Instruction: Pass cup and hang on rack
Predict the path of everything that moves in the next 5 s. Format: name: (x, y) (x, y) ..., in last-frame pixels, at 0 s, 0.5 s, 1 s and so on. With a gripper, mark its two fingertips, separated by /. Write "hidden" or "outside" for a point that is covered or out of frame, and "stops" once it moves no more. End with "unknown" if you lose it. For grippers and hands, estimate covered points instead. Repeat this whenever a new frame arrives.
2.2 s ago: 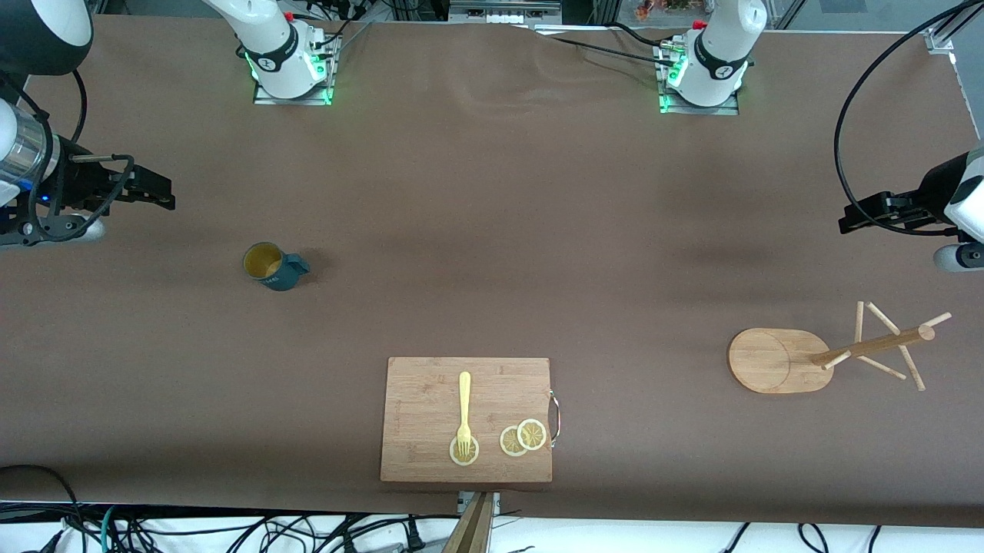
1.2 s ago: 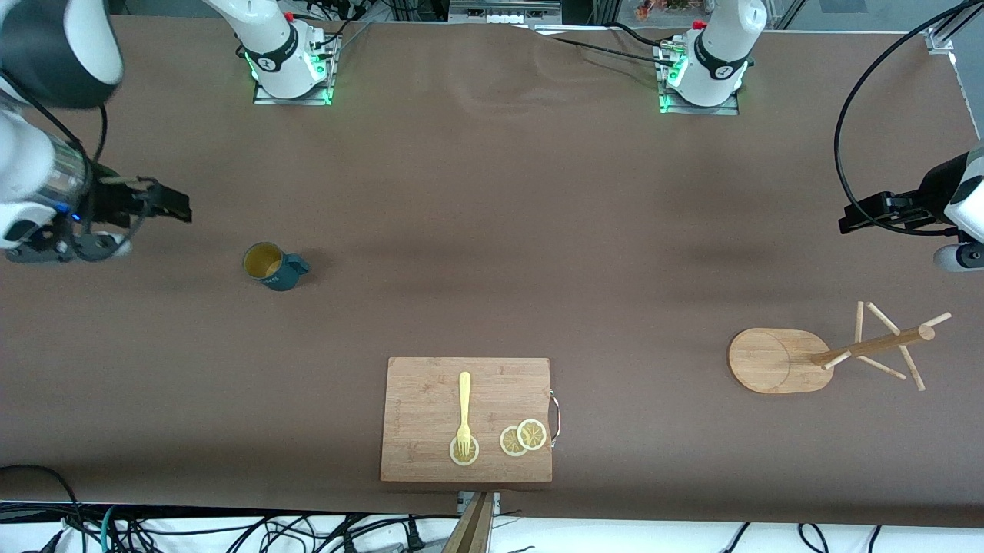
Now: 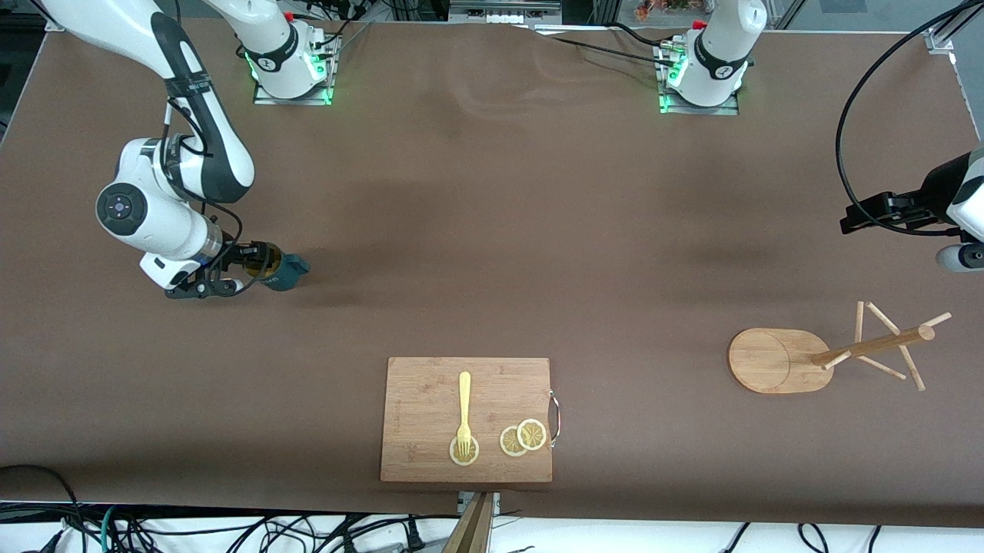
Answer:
teal mug with yellow interior: (275, 267) (278, 267) (283, 267) (321, 267) (396, 264) (509, 241) (568, 220) stops
robot's left gripper: (844, 226)/(903, 223) (844, 226)/(903, 223) (844, 226)/(903, 223) (844, 226)/(904, 223) (844, 227)/(903, 223) (838, 230)/(897, 226) (839, 229)/(898, 231) (817, 218)/(864, 250) (763, 222)/(783, 268) (710, 231)/(715, 276) (662, 236)/(664, 278)
robot's right gripper: (225, 266)/(266, 263) (241, 267)/(262, 265) (253, 266)/(254, 266) (277, 269)/(279, 269) (361, 259)/(363, 260) (483, 237)/(485, 238) (553, 211)/(554, 211) (553, 217)/(555, 217) (547, 214)/(570, 216) (504, 198)/(552, 204) (327, 230)/(381, 243)

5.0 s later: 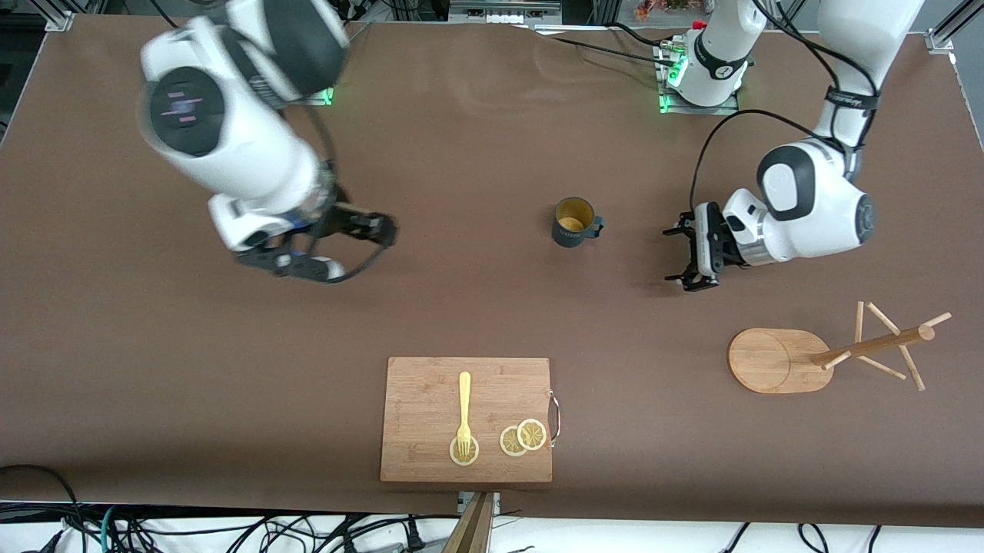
teal mug with yellow interior: (575, 223) (575, 223) (575, 223) (575, 223) (575, 223) (575, 223) (575, 223) (573, 220) (570, 218) (585, 230) (669, 256)
robot's left gripper: (662, 236)/(664, 278) (624, 235)/(621, 273) (613, 223)/(607, 260) (602, 216)/(598, 253) (595, 214)/(592, 250) (591, 212)/(589, 246) (588, 216)/(586, 242) (586, 217)/(584, 240) (584, 225)/(583, 233) (592, 227)/(593, 237) (674, 237)/(676, 247)
robot's right gripper: (327, 230)/(381, 243) (218, 222)/(273, 229) (196, 221)/(252, 227) (137, 204)/(195, 203) (110, 192)/(170, 188) (110, 192)/(170, 189) (114, 198)/(174, 196) stops

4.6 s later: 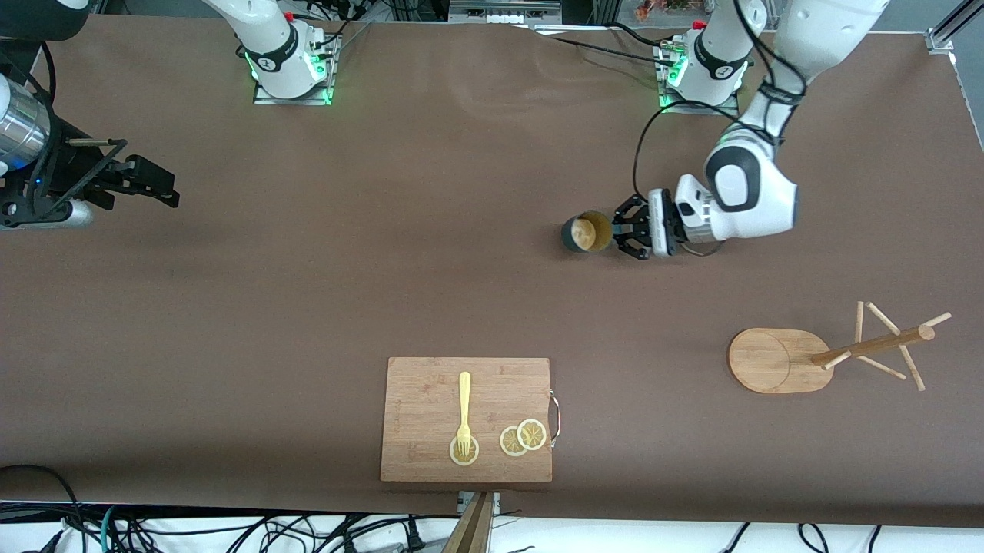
teal mug with yellow interior: (589, 233) (683, 260) (756, 269) (802, 263) (832, 265) (840, 276) (845, 291) (853, 302) (859, 308) stops
robot's left gripper: (599, 228)/(600, 238) (687, 239)/(689, 248) (755, 238)/(756, 246) (794, 228)/(793, 234) (833, 222)/(828, 226) (827, 239)/(819, 242) (835, 254)/(826, 257) (846, 265)/(836, 267) (848, 270)/(838, 272) (855, 274)/(844, 277) (861, 273)/(839, 279)

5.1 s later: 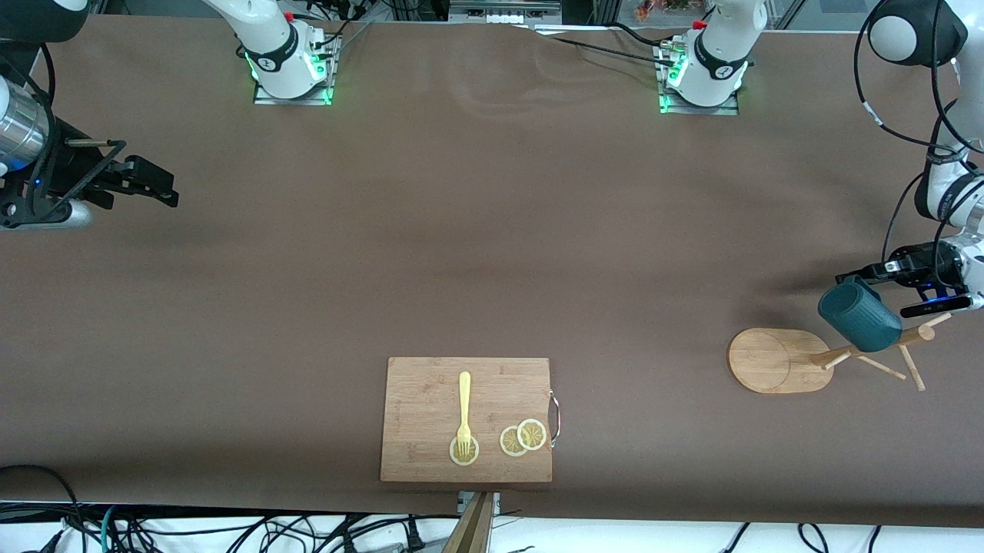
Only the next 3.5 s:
robot's left gripper: (871, 271)/(839, 280) (881, 248)/(836, 262) (898, 217)/(856, 233) (929, 189)/(902, 211) (909, 197)/(915, 224) (857, 214)/(893, 239) (840, 232)/(901, 255) (864, 193)/(932, 207)

